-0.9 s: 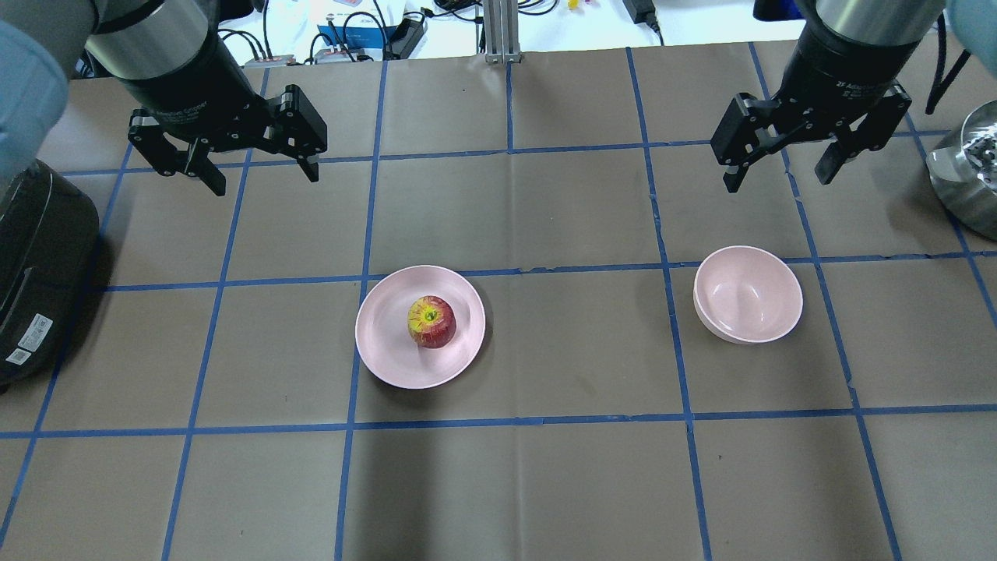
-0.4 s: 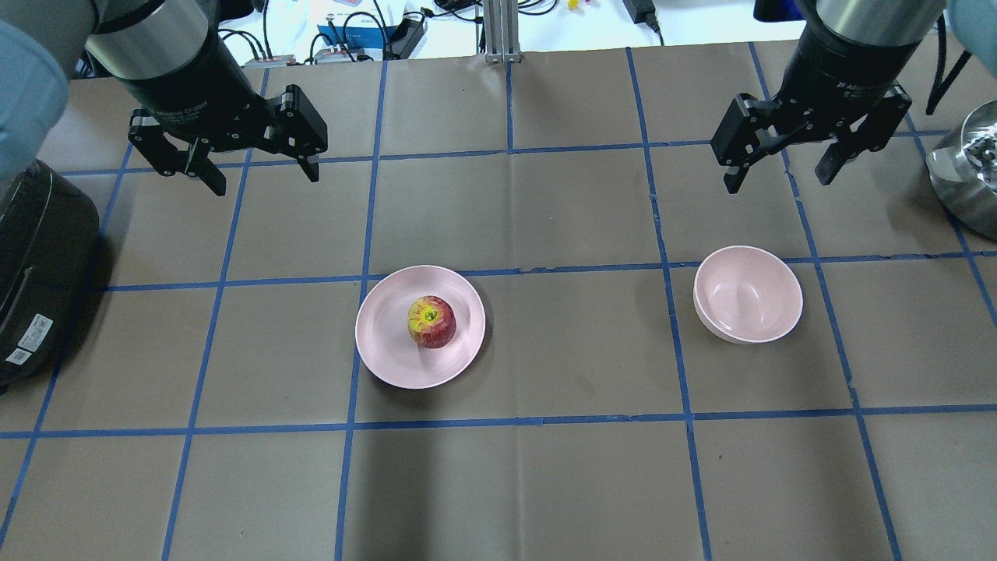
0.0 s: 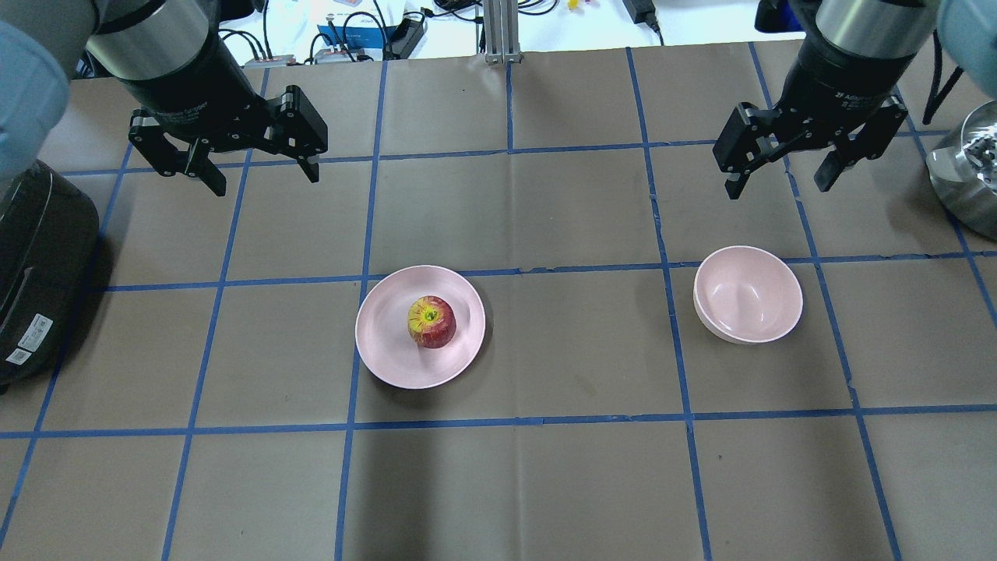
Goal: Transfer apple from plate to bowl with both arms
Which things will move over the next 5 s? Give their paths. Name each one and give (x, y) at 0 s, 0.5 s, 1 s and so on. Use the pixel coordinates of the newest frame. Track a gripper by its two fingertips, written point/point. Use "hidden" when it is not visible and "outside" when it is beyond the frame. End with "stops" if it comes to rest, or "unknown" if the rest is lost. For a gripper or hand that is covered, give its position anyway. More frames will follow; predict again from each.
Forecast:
red-yellow apple: (432, 323) (432, 323) (432, 323) (432, 323) (432, 323) (432, 323) (430, 311) (427, 294) (424, 277) (461, 255) (531, 234)
pink bowl: (748, 295) (748, 295) (748, 295) (748, 295) (749, 308) (724, 281) (692, 275) (659, 281) (626, 287) (617, 288) (617, 288)
robot's left gripper: (228, 189)/(313, 176) (237, 199)/(321, 187) (270, 233)/(351, 226) (349, 286)/(420, 286) (379, 315)/(440, 322) (398, 310)/(453, 326) (413, 307)/(460, 332) (422, 302)/(456, 324) (406, 269)/(447, 288) (427, 250)/(477, 246) (506, 232)/(552, 219)
robot's right gripper: (734, 192)/(816, 186) (733, 217)/(807, 213) (751, 261)/(818, 258) (764, 300)/(825, 301) (784, 318)/(804, 319) (772, 294)/(776, 295) (703, 284)/(706, 285) (659, 298)/(677, 303) (699, 250)/(757, 262) (819, 199)/(902, 214) (819, 168)/(914, 178)

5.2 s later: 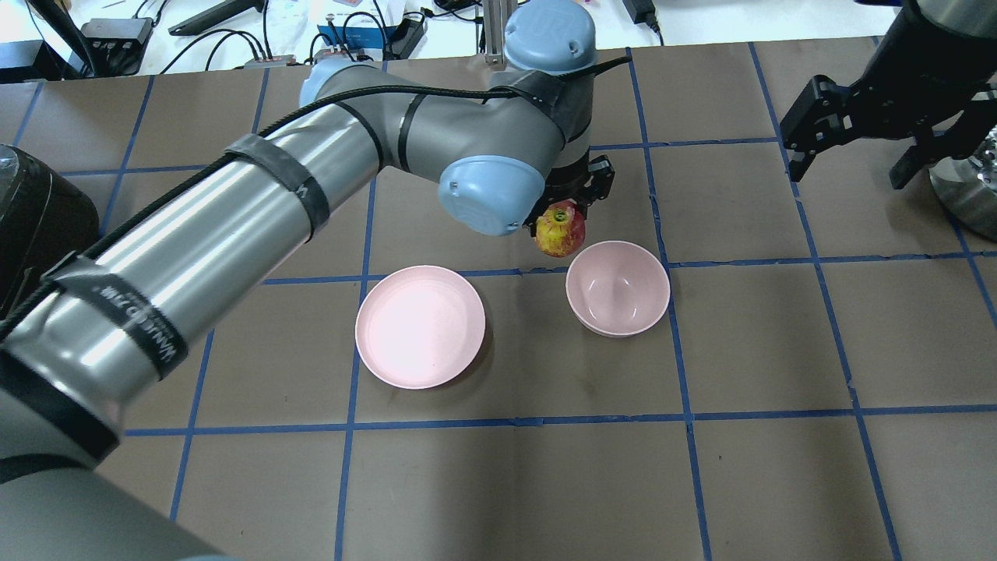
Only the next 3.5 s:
red-yellow apple: (559, 228) (611, 266) (614, 288) (624, 300) stops
robot's left gripper: (534, 231)/(578, 216) (587, 272)/(624, 250) (589, 295)/(628, 271) (571, 280)/(625, 252) (453, 241)/(523, 222) (307, 185)/(384, 182) (263, 167)/(341, 163) (221, 183)/(303, 175)
robot's right gripper: (797, 174)/(891, 182) (785, 186)/(877, 191) (798, 190)/(891, 193) (810, 196)/(906, 197) (754, 184)/(844, 189) (722, 158)/(808, 158) (702, 144)/(787, 141) (701, 149)/(786, 145)

